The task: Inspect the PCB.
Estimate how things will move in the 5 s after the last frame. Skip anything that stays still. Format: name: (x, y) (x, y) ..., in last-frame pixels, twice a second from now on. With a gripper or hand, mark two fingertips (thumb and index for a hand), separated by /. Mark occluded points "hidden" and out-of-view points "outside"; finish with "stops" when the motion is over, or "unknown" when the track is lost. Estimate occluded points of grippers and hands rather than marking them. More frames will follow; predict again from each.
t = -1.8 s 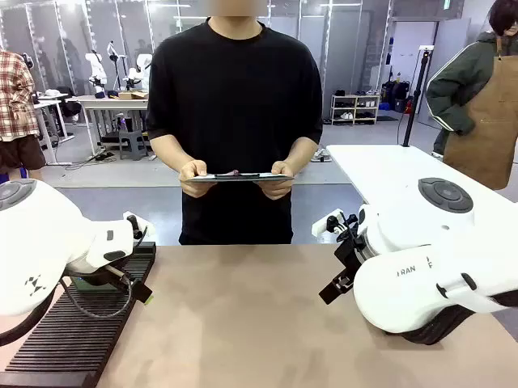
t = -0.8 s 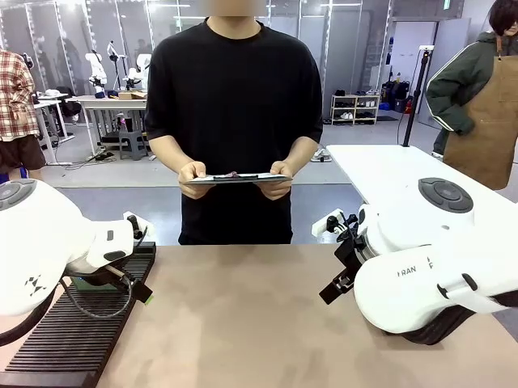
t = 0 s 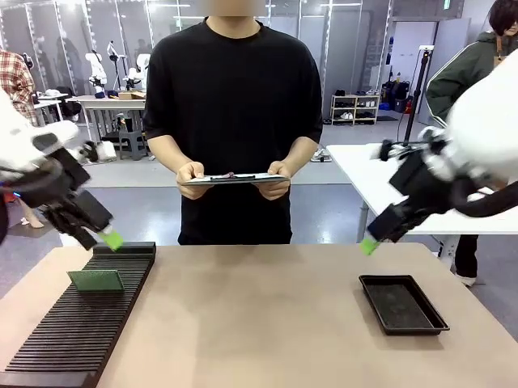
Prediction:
robot's left gripper: (120, 246)/(97, 246) (5, 205)/(1, 227) outside outside outside (8, 234)/(5, 208) (2, 240)/(22, 206) (4, 244)/(26, 209) (31, 272)/(54, 237) (56, 287)/(73, 255) (66, 293)/(83, 263)
robot's right gripper: (390, 239)/(363, 250) (471, 228)/(457, 221) (504, 239)/(490, 224) stops

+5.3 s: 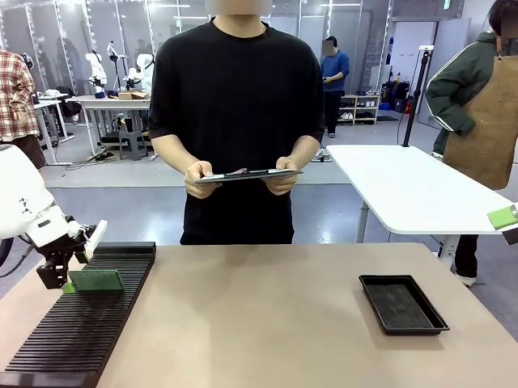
green circuit board: (96, 280) (96, 280) (96, 280) (95, 275) (90, 254) (100, 243) (104, 241) (122, 229) (149, 230) (157, 230) (157, 230)
clipboard with paper: (246, 175) (241, 174) (238, 173) (237, 175) (239, 177) (244, 178) (254, 172) (253, 180) (250, 185) (238, 187) (242, 190)
pink pen: (240, 171) (236, 170) (233, 168) (232, 171) (232, 175) (238, 176) (248, 167) (246, 177) (244, 183) (233, 187) (237, 190)
hand on the left: (209, 174)/(219, 183) (205, 173)/(216, 182) (203, 172)/(214, 182) (201, 171)/(212, 181) (198, 172)/(204, 185) (203, 173)/(208, 186) (210, 169)/(221, 178) (214, 172)/(218, 186) (210, 176)/(211, 190) (198, 179)/(201, 196) (185, 191)/(192, 202)
hand on the right: (279, 168)/(265, 180) (276, 167)/(261, 179) (274, 167)/(256, 177) (272, 168)/(257, 180) (266, 167)/(261, 184) (266, 168)/(263, 184) (267, 167)/(257, 176) (278, 171)/(272, 188) (274, 179)/(271, 191) (265, 177)/(264, 192) (267, 178)/(267, 192)
robot's left gripper: (69, 293)/(86, 265) (78, 291)/(80, 287) (78, 291)/(80, 288) (78, 287)/(79, 286) (65, 262)/(66, 261) (87, 263)/(87, 262) (92, 263)/(92, 262) (114, 250)/(114, 250) (149, 242)/(149, 243) (161, 240)/(161, 241) (160, 242)/(160, 243)

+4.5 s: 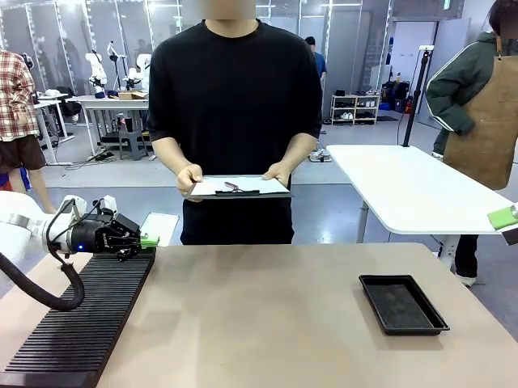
green circuit board: (157, 230) (157, 230) (158, 231) (158, 231) (158, 232) (158, 232) (162, 225) (170, 214) (180, 198) (205, 167) (254, 157)
clipboard with paper: (238, 187) (242, 190) (247, 193) (251, 196) (255, 193) (259, 191) (262, 192) (264, 196) (265, 199) (257, 194) (254, 188)
pink pen: (233, 187) (237, 190) (240, 193) (244, 196) (250, 193) (256, 190) (259, 192) (260, 197) (259, 201) (250, 196) (247, 186)
hand on the left: (198, 179)/(201, 196) (185, 191)/(192, 202) (171, 202)/(184, 207) (157, 213)/(176, 213) (156, 215)/(172, 214) (155, 217)/(168, 215) (159, 211)/(167, 210) (167, 198)/(167, 202) (175, 182)/(169, 189) (191, 157)/(191, 165) (235, 154)/(239, 162)
hand on the right: (265, 177)/(264, 192) (267, 178)/(267, 192) (268, 179)/(270, 192) (270, 179)/(273, 192) (272, 177)/(275, 189) (274, 175)/(278, 186) (278, 177)/(282, 188) (284, 181)/(286, 194) (287, 185)/(289, 198) (283, 183)/(284, 196) (281, 178)/(279, 196)
robot's left gripper: (161, 240)/(161, 241) (160, 242)/(160, 243) (160, 242)/(160, 243) (160, 242)/(160, 243) (160, 242)/(160, 243) (160, 242)/(160, 243) (160, 239)/(160, 245) (154, 228)/(156, 255) stops

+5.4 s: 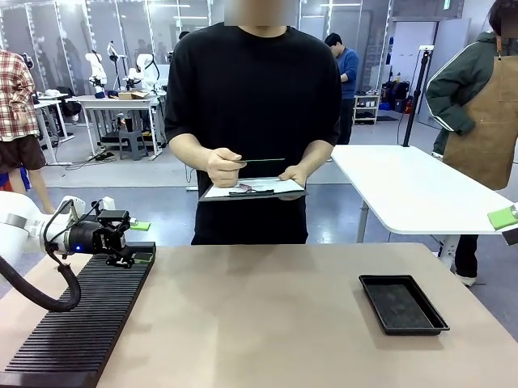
green circuit board: (259, 160) (258, 160) (257, 160) (257, 161) (258, 164) (271, 158) (286, 150) (300, 145) (301, 162) (280, 190) (281, 192)
clipboard with paper: (253, 188) (252, 188) (251, 188) (251, 188) (256, 188) (263, 188) (271, 189) (277, 191) (275, 199) (264, 205) (265, 205)
pink pen: (246, 188) (245, 188) (244, 188) (245, 188) (250, 187) (257, 188) (265, 190) (271, 192) (269, 200) (259, 207) (260, 206)
hand on the left: (240, 157)/(245, 164) (240, 157)/(245, 164) (240, 157)/(245, 164) (240, 158)/(245, 164) (240, 161)/(245, 167) (253, 159)/(254, 166) (269, 156)/(266, 163) (283, 155)/(279, 162) (285, 166)/(293, 172) (274, 185)/(284, 188) (275, 186)/(285, 188)
hand on the right: (281, 178)/(280, 196) (280, 177)/(280, 194) (279, 177)/(279, 192) (278, 176)/(280, 191) (282, 176)/(283, 190) (289, 177)/(290, 191) (296, 178)/(297, 192) (302, 180)/(303, 193) (298, 186)/(301, 198) (288, 191)/(290, 202) (294, 191)/(296, 203)
robot's left gripper: (151, 228)/(154, 256) (150, 226)/(153, 254) (96, 196)/(97, 232) outside outside stops
robot's right gripper: (504, 239)/(490, 224) (504, 240)/(490, 224) (504, 240)/(490, 224) (504, 240)/(490, 224) (504, 240)/(490, 224) (504, 240)/(490, 224) (504, 240)/(490, 224) (504, 240)/(490, 224) (504, 240)/(490, 224) (504, 240)/(490, 224) (478, 231)/(458, 191)

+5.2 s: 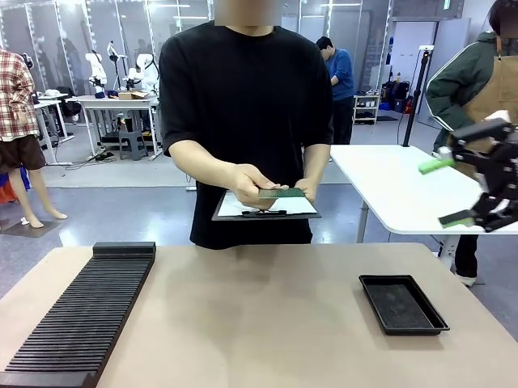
green circuit board: (282, 192) (291, 190) (292, 188) (291, 187) (290, 187) (289, 188) stops
hand on the left: (275, 186)/(286, 188) (284, 185)/(294, 188) (284, 182)/(294, 185) (283, 182)/(294, 185) (281, 182)/(292, 186) (280, 181)/(288, 187) (280, 180)/(285, 188) (280, 181)/(285, 189) (281, 181)/(285, 189) (278, 174)/(283, 195) (267, 167)/(277, 206)
robot's right gripper: (442, 224)/(421, 175) (361, 214)/(347, 160) (311, 216)/(303, 164) (285, 210)/(282, 160) (271, 194)/(270, 180) (269, 192)/(268, 181) (267, 192)/(267, 191) stops

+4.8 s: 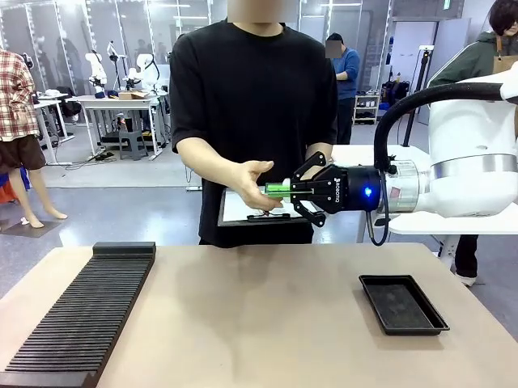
green circuit board: (289, 192) (289, 192) (289, 192) (289, 191) (310, 186) (368, 217) (395, 258) (400, 281) (399, 285) (397, 292) (394, 304)
clipboard with paper: (268, 205) (259, 209) (262, 207) (262, 201) (255, 194) (247, 185) (242, 188) (231, 190) (235, 192) (243, 192) (253, 192)
pink pen: (264, 208) (260, 211) (259, 209) (252, 202) (242, 193) (236, 168) (247, 157) (238, 157) (230, 154) (240, 153) (263, 149)
hand on the left: (273, 164)/(281, 204) (258, 171)/(271, 209) (249, 173)/(262, 200) (245, 185)/(258, 193) (242, 192)/(251, 193) (233, 164)/(241, 167) (245, 152)/(252, 159) (238, 152)/(243, 162) (234, 133)/(240, 160) (252, 133)/(250, 153) (270, 129)/(269, 149)
hand on the right: (297, 185)/(299, 199) (285, 181)/(290, 198) (290, 183)/(293, 199) (291, 183)/(293, 199) (284, 182)/(286, 196) (280, 175)/(275, 185) (271, 176)/(271, 190) (259, 178)/(261, 194) (260, 180)/(263, 194) (265, 179)/(269, 193) (275, 180)/(278, 193)
robot's right gripper: (267, 192)/(267, 190) (267, 192)/(267, 190) (267, 192)/(267, 190) (267, 192)/(267, 190) (288, 196)/(288, 195) (356, 233)/(355, 232) (393, 278)/(392, 278) (396, 299)/(395, 299) (398, 301)/(397, 301) (399, 303)/(386, 300) (409, 301)/(378, 293)

